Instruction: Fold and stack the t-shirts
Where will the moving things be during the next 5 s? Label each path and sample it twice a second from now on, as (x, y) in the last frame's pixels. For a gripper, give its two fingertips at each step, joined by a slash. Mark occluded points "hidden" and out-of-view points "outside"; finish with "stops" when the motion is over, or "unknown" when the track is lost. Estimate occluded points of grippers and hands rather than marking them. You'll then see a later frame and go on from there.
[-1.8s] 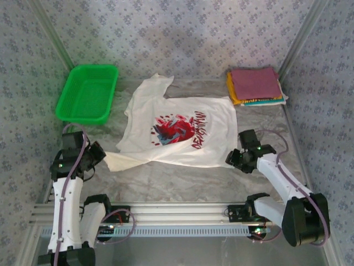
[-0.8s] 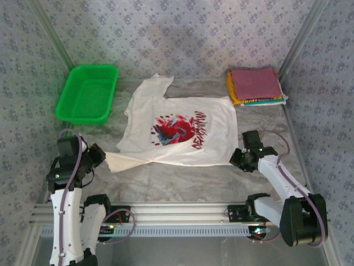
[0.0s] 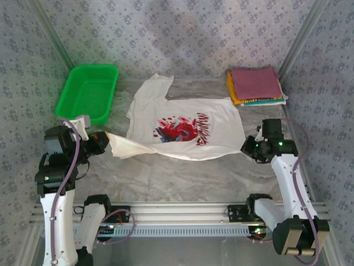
robot's left gripper: (107, 134)/(107, 134) (111, 117)/(111, 117) (113, 107)/(113, 107) (121, 98)/(121, 98) (137, 77)/(144, 77) (136, 98)/(147, 97) (140, 123)/(149, 120) (143, 117)/(146, 116) (148, 105)/(148, 105) (160, 95)/(169, 95) (131, 118)/(142, 115)
robot's right gripper: (244, 149)/(244, 150) (242, 138)/(242, 138) (238, 128)/(238, 128) (238, 125)/(238, 125) (234, 121)/(237, 122) (222, 109)/(230, 111) (206, 125)/(213, 126) (207, 124)/(214, 125) (206, 124)/(213, 125) (206, 127)/(214, 128) (209, 126)/(216, 127)

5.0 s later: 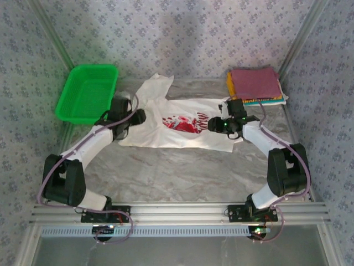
robot's left gripper: (131, 117)/(142, 114) (122, 143)/(130, 140) (117, 144)/(125, 140) (114, 144)/(123, 140) (111, 143)/(118, 139) (125, 140)/(131, 138) (129, 133)/(129, 133) (125, 129)/(125, 129) (120, 131)/(127, 127) (131, 133)/(138, 130) (136, 136)/(142, 133)
robot's right gripper: (209, 126)/(216, 127) (213, 135)/(218, 137) (227, 139)/(233, 142) (223, 150)/(225, 151) (231, 150)/(231, 150) (232, 148)/(232, 148) (235, 148)/(236, 148) (242, 148)/(242, 149) (238, 147)/(240, 149) (232, 133)/(237, 136) (221, 136)/(225, 138)

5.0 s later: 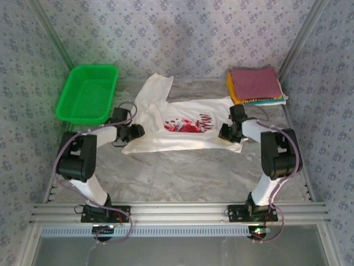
white t-shirt with red print: (183, 119) (181, 138) (182, 142) (183, 146) (184, 149) (185, 153) (186, 157) stops
robot's left gripper: (135, 136)/(142, 133) (125, 148)/(132, 145) (134, 122)/(141, 120) (137, 133)/(144, 130) (136, 142)/(143, 140) (144, 85)/(153, 84) (145, 100)/(155, 99) (149, 102)/(153, 101) (151, 95)/(151, 95) (148, 86)/(148, 86) (151, 108)/(151, 108)
robot's right gripper: (221, 137)/(225, 138) (221, 151)/(225, 153) (214, 121)/(220, 123) (217, 135)/(222, 138) (223, 147)/(230, 150) (221, 119)/(228, 122) (225, 119)/(232, 122) (225, 118)/(233, 122) (232, 117)/(239, 121) (230, 125)/(238, 128) (231, 127)/(236, 129)

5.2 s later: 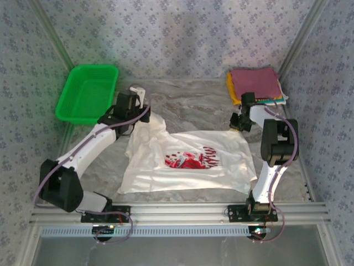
white t-shirt with red print: (185, 158) (186, 160) (186, 160) (186, 157) (186, 148) (187, 139) (184, 126) (182, 119) (181, 121) (180, 123) (180, 125)
robot's left gripper: (148, 108)/(148, 108) (142, 124)/(142, 124) (139, 121)/(139, 121) (139, 122)/(139, 122) (135, 107)/(135, 107) (142, 71)/(142, 71) (144, 58)/(144, 58) (142, 68)/(142, 68) (131, 91)/(131, 91) (125, 108)/(125, 108) (118, 114)/(123, 114)
robot's right gripper: (233, 128)/(235, 128) (237, 123)/(237, 123) (234, 127)/(242, 131) (234, 130)/(234, 130) (237, 119)/(237, 119) (237, 111)/(237, 111) (236, 105)/(237, 105) (236, 104)/(236, 104) (233, 107)/(234, 108) (232, 122)/(232, 122) (231, 131)/(233, 132)

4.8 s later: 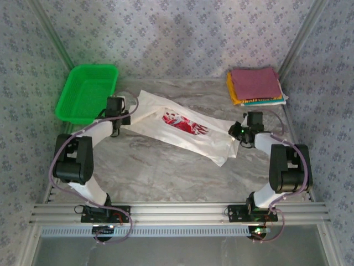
robot's left gripper: (121, 115)/(125, 115) (128, 107)/(138, 108) (139, 101)/(150, 102) (141, 111)/(143, 111) (139, 111)/(139, 111) (134, 102)/(144, 101) (136, 112)/(139, 112) (133, 108)/(142, 109) (134, 109)/(142, 110) (138, 110)/(138, 110) (138, 113)/(138, 113)
robot's right gripper: (230, 130)/(231, 131) (228, 126)/(234, 129) (216, 124)/(222, 126) stops

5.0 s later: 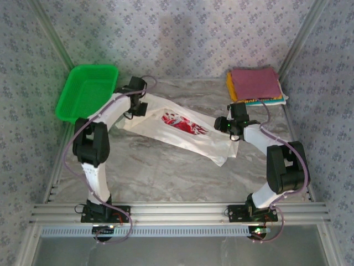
white t-shirt with red print: (179, 125) (179, 128) (179, 130) (179, 130) (179, 130) (179, 134) (174, 141) (174, 140) (175, 137) (175, 132) (175, 131)
robot's left gripper: (138, 112)/(138, 112) (137, 139)/(142, 140) (137, 121)/(146, 122) (134, 122)/(142, 120) (134, 128)/(138, 127) (137, 116)/(141, 115) (145, 103)/(150, 103) (140, 105)/(146, 103) (145, 109)/(149, 108) (163, 94)/(167, 93) (143, 95)/(153, 92)
robot's right gripper: (217, 124)/(225, 126) (221, 124)/(228, 127) (226, 125)/(234, 129) (221, 118)/(227, 120) (214, 122)/(218, 122) (219, 148)/(224, 149) (198, 166)/(205, 168) (194, 130)/(198, 130) (189, 123)/(192, 123) (203, 124)/(206, 125) (198, 127)/(203, 128)

